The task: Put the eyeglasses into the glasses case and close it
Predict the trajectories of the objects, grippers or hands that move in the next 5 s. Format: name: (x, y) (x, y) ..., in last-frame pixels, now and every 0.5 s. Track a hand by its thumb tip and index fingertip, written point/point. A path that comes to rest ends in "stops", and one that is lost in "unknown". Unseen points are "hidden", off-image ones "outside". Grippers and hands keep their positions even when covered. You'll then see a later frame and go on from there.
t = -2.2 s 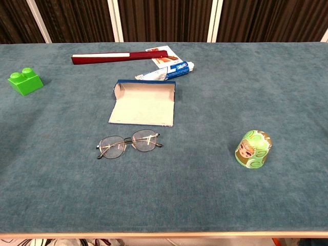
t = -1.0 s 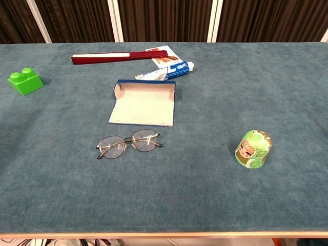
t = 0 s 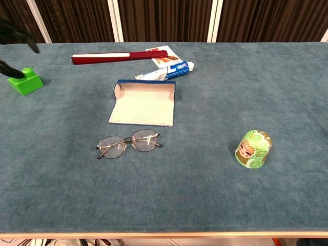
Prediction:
wire-framed eyeglasses: (129, 144) (129, 144) (129, 144) (129, 144) (129, 144) (129, 144) (129, 144) (128, 143) (126, 142) (121, 139) (122, 131)
left robot hand: (23, 76)/(38, 52) (75, 107)/(86, 89) (95, 121)/(104, 107) (110, 130)/(115, 120) (119, 137)/(122, 129) (124, 140)/(125, 133) (128, 141)/(129, 134) (129, 141)/(130, 135) (126, 141)/(127, 136) (119, 139)/(121, 135) (119, 130)/(121, 127)

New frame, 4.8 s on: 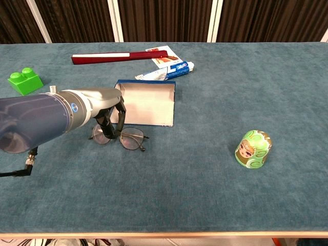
wire-framed eyeglasses: (118, 137) (129, 120) (138, 100) (147, 94) (147, 92) (142, 95) (143, 96) (147, 99) stops
left robot hand: (115, 136)/(118, 133) (124, 120)/(126, 117) (133, 101)/(136, 97) (143, 94)/(146, 90) (143, 92)/(145, 88) (140, 95)/(142, 91) (142, 96)/(144, 92) (146, 99)/(147, 95) (144, 95)/(146, 91) (143, 95)/(145, 91) (140, 95)/(143, 87)

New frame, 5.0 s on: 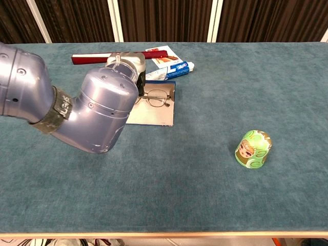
wire-framed eyeglasses: (145, 98) (145, 98) (145, 98) (145, 98) (145, 98) (145, 98) (145, 98) (144, 97) (143, 96) (143, 93) (145, 91)
left robot hand: (140, 95)/(143, 87) (142, 82)/(148, 58) (134, 86)/(140, 60) (128, 102)/(136, 76) (128, 113)/(138, 86) (133, 118)/(143, 91) (135, 120)/(145, 93) (135, 120)/(145, 93) (134, 120)/(144, 92) (134, 119)/(143, 90) (136, 117)/(146, 88)

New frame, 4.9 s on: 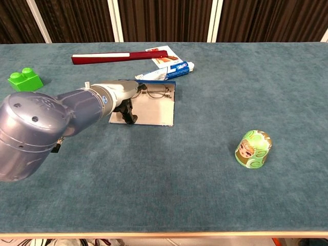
wire-framed eyeglasses: (145, 91) (145, 91) (145, 91) (145, 91) (145, 91) (145, 91) (145, 91) (146, 87) stops
blue glasses case: (143, 103) (143, 103) (143, 103) (143, 103) (143, 103) (144, 103) (144, 102) (145, 95) (146, 90) stops
left robot hand: (136, 118)/(146, 89) (137, 113)/(147, 87) (139, 114)/(151, 86) (126, 117)/(144, 78) (129, 124)/(148, 87) (133, 127)/(150, 97) (134, 126)/(148, 103) (137, 115)/(148, 100) (133, 101)/(139, 90) (129, 96)/(134, 88) (130, 97)/(134, 90)

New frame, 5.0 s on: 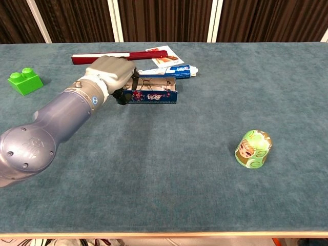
wire-framed eyeglasses: (146, 85) (146, 85) (146, 85) (139, 95) (135, 100) (140, 100) hidden hidden hidden hidden hidden
blue glasses case: (146, 90) (145, 90) (145, 90) (136, 99) (133, 104) (139, 99) (141, 97) (141, 98) stops
left robot hand: (130, 97)/(134, 90) (129, 96)/(132, 89) (129, 96)/(130, 90) (111, 103)/(114, 97) (109, 100)/(113, 93) (116, 88)/(119, 81) (122, 80)/(125, 74) (126, 81)/(129, 75) (130, 85)/(135, 77) (133, 88)/(143, 67) (122, 78)/(136, 45)

